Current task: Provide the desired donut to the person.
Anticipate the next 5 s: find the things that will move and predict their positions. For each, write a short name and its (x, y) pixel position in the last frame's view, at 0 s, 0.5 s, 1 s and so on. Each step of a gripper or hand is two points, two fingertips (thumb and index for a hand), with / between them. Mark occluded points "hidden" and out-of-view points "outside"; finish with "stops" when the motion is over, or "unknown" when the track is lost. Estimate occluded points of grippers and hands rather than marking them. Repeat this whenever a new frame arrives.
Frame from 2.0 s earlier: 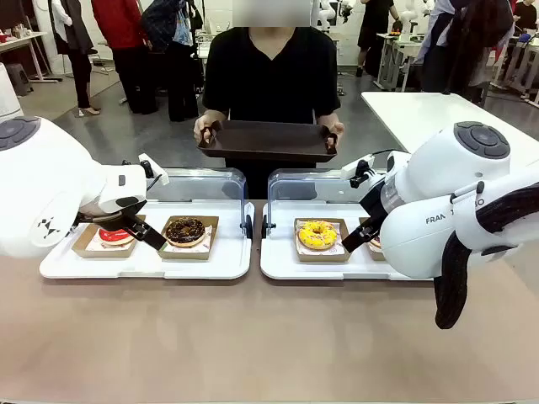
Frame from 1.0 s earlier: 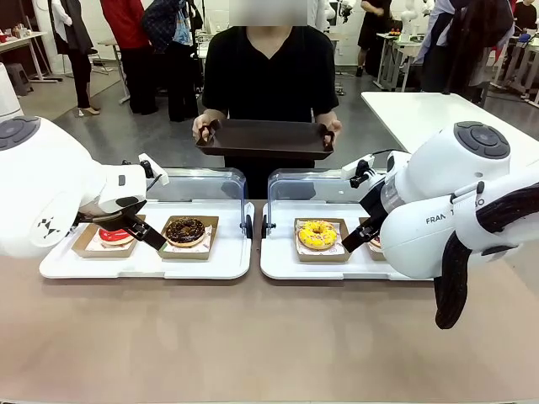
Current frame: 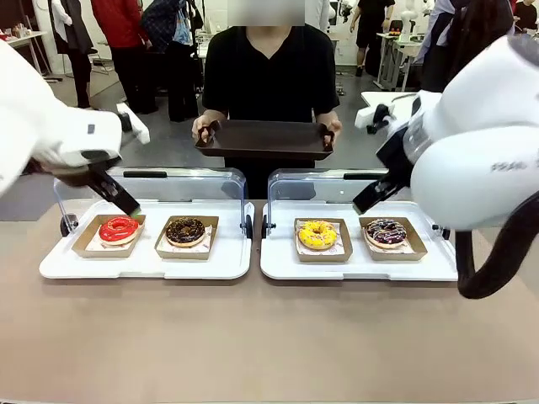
hand on the left: (195, 136)/(205, 138) (194, 135)/(204, 136) (193, 135)/(203, 136) (192, 136)/(202, 137) (192, 136)/(202, 137) (192, 136)/(202, 137) (193, 135)/(203, 137) (194, 135)/(205, 136) (186, 131)/(195, 133) (137, 110)/(142, 120) (103, 121)/(94, 145)
robot's left gripper: (136, 213)/(107, 190) (114, 168)/(81, 142) (115, 170)/(82, 144) (128, 175)/(117, 158) (54, 150)/(64, 142) outside outside outside stops
robot's right gripper: (391, 191)/(358, 209) (410, 155)/(373, 177) (410, 156)/(373, 178) (412, 155)/(390, 163) (457, 165)/(469, 172) (524, 166)/(537, 172) outside outside stops

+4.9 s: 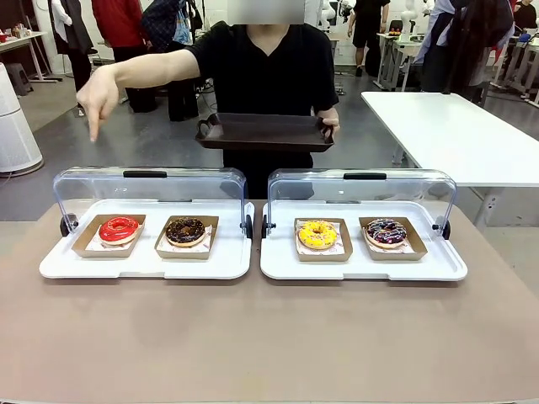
dark serving tray with handles: (264, 132) (259, 132) (249, 133) (251, 132) (259, 132) (264, 131) stops
hand on the left: (103, 119)/(93, 141) (106, 130)/(99, 157) (98, 130)/(90, 159) (103, 132)/(97, 160) (112, 133)/(105, 161) (113, 134)/(103, 162) (109, 135)/(100, 162) stops
hand on the right: (324, 121)/(327, 135) (318, 118)/(322, 132) (307, 119)/(312, 134) (310, 119)/(314, 133) (318, 119)/(322, 134) (325, 119)/(328, 134) stops
robot's left gripper: outside outside outside outside (21, 218)/(26, 192) (53, 267)/(65, 236) (50, 267)/(70, 237) (53, 270)/(72, 239) (61, 265)/(80, 236) (67, 262)/(84, 234) (73, 264)/(89, 237)

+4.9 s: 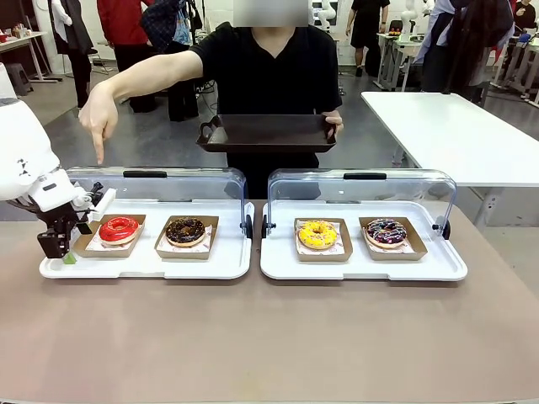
red glazed donut in a cardboard box: (110, 235) (110, 235) (111, 235) (112, 234) (105, 233) (86, 220) (69, 169) (65, 153) (66, 153) (68, 153) (76, 147)
dark serving tray with handles: (266, 133) (267, 134) (269, 134) (270, 131) (271, 130) (271, 132) (270, 132) (269, 133) (265, 140) (260, 148) (257, 154)
hand on the left: (108, 137)/(99, 164) (108, 137)/(99, 164) (108, 137)/(99, 164) (108, 136)/(99, 162) (108, 134)/(99, 160) (107, 131)/(98, 157) (106, 130)/(96, 154) (172, 126)/(167, 135) (178, 130)/(172, 141) (184, 133)/(177, 147) (184, 137)/(177, 152)
hand on the right: (327, 120)/(330, 135) (328, 120)/(330, 136) (328, 121)/(331, 136) (330, 121)/(333, 136) (330, 120)/(334, 136) (331, 120)/(334, 136) (331, 120)/(334, 136) (330, 120)/(334, 137) (331, 124)/(336, 144) (332, 127)/(338, 151) (331, 131)/(339, 158)
robot's left gripper: (72, 264)/(88, 237) (80, 264)/(92, 245) (85, 260)/(92, 249) (87, 252)/(88, 250) (80, 255)/(80, 254) (49, 238)/(49, 238) (25, 189)/(25, 189) (19, 169)/(20, 169) stops

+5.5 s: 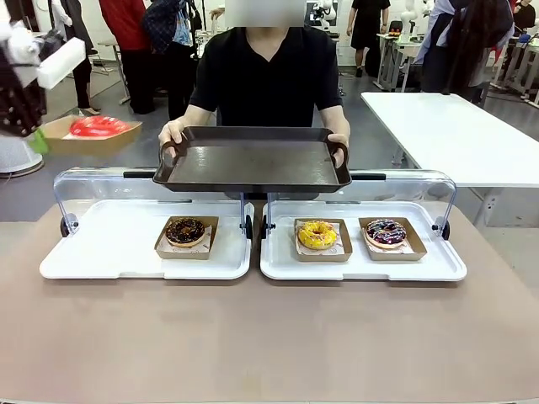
red glazed donut in a cardboard box: (90, 136) (164, 114) (192, 128) (201, 137) (202, 141) (203, 145) (203, 147) (199, 147) (195, 146) (194, 143) (202, 133)
dark serving tray with handles: (253, 159) (253, 157) (253, 156) (253, 154) (253, 155) (254, 155) (253, 156) (250, 155) (247, 153) (246, 150) (252, 139)
hand on the left: (179, 141)/(173, 156) (178, 139)/(172, 153) (178, 138)/(172, 152) (177, 137)/(171, 151) (178, 138)/(172, 152) (179, 139)/(174, 153) (179, 139)/(173, 153) (174, 138)/(168, 153) (167, 135)/(162, 148) (166, 132)/(161, 144) (169, 127)/(171, 136)
hand on the right: (328, 137)/(338, 164) (328, 136)/(339, 162) (328, 135)/(339, 161) (327, 135)/(338, 159) (327, 135)/(338, 159) (327, 135)/(338, 160) (327, 135)/(337, 160) (325, 134)/(334, 159) (321, 132)/(330, 156) (321, 129)/(330, 152) (327, 120)/(331, 141)
robot's left gripper: (44, 151)/(45, 150) (119, 127)/(119, 126) (158, 138)/(158, 138) (174, 146)/(174, 146) (177, 162)/(183, 149) (178, 161)/(187, 142) (176, 162)/(186, 142) (170, 163)/(182, 143) (97, 147)/(125, 126) outside/(26, 143) outside/(24, 166)

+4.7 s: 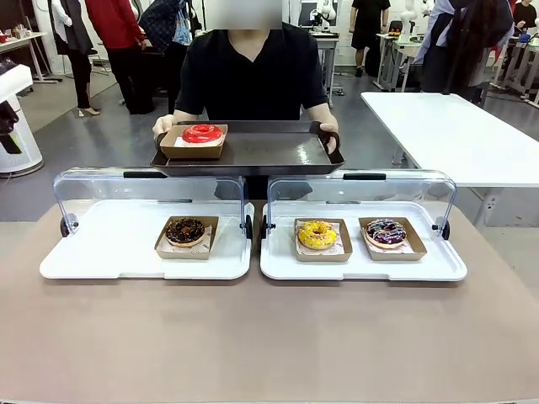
red glazed donut in a cardboard box: (195, 141) (207, 127) (221, 125) (227, 132) stops
dark serving tray with handles: (247, 148) (256, 133) (264, 130) (269, 136) stops
hand on the left: (166, 130)/(161, 143) (172, 125)/(179, 130) (189, 126)/(196, 129) (195, 135)/(204, 136) (195, 136)/(204, 138) (195, 136)/(204, 137) (195, 135)/(203, 137) (195, 135)/(203, 136) (186, 106)/(191, 125) (187, 121)/(185, 142) (191, 136)/(189, 167)
hand on the right: (321, 127)/(330, 150) (331, 114)/(331, 135) (328, 114)/(329, 132) (324, 119)/(331, 138) (323, 119)/(331, 139) (324, 120)/(330, 139) stops
robot's left gripper: outside/(16, 156) outside/(24, 165) outside/(22, 163) outside/(23, 163) (4, 158)/(34, 133) outside outside outside stops

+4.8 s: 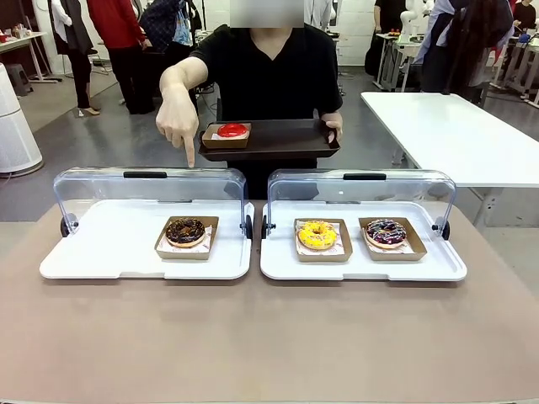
robot's left gripper: outside outside outside outside/(20, 149) (78, 240)/(106, 211) (115, 261)/(137, 233) (117, 260)/(139, 233) (117, 260)/(139, 233) (131, 264)/(151, 239) (147, 265)/(165, 242) (151, 268)/(168, 245)

